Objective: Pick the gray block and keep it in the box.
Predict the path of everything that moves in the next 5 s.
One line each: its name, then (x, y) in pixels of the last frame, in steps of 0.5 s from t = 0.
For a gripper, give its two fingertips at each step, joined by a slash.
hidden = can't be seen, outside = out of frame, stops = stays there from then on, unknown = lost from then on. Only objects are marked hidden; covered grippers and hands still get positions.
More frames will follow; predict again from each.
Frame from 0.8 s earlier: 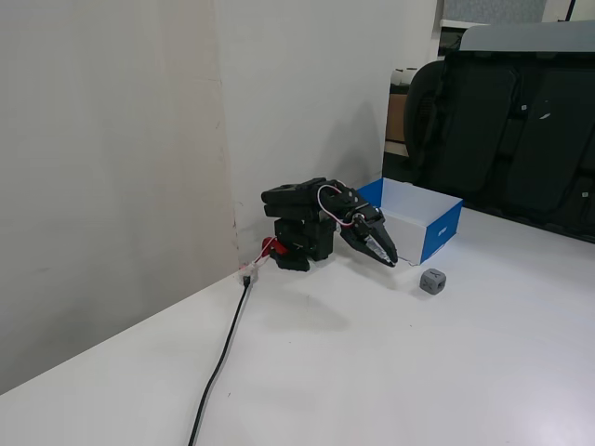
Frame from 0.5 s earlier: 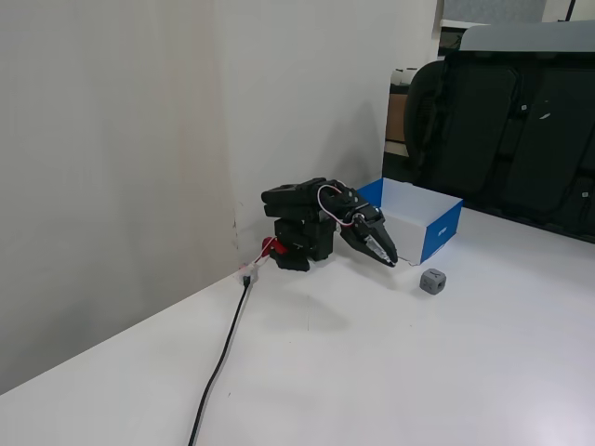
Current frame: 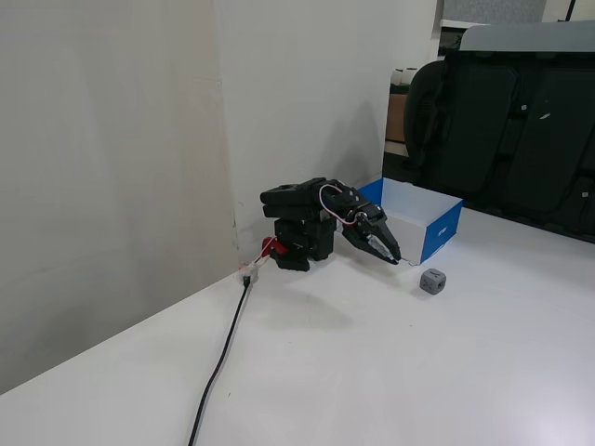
gray block: (432, 282) (432, 282) (432, 282) (432, 282) (432, 282) (429, 278) (430, 246) (411, 171) hidden hidden hidden
black robot gripper: (398, 264)/(401, 259) (408, 230)/(411, 224) (406, 245)/(426, 238) (408, 261)/(443, 255) (416, 274)/(453, 275) (415, 281)/(441, 285) (420, 252)/(444, 253) (407, 182)/(424, 172) (408, 173)/(423, 165) (414, 183)/(426, 179) (419, 201)/(423, 197)

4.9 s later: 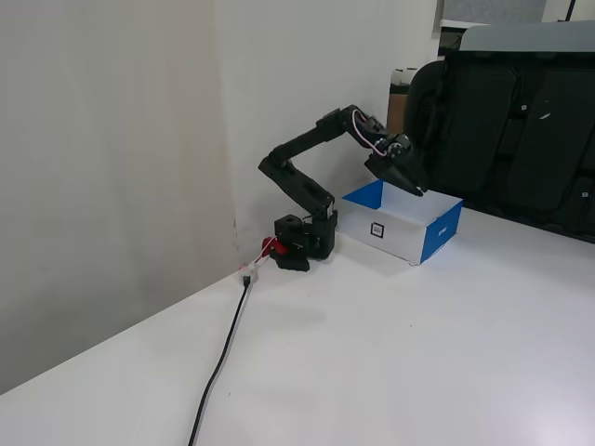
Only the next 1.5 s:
black robot gripper: (421, 196)/(425, 191) (410, 222)/(414, 218) (399, 248)/(402, 244) (390, 269)/(393, 265)

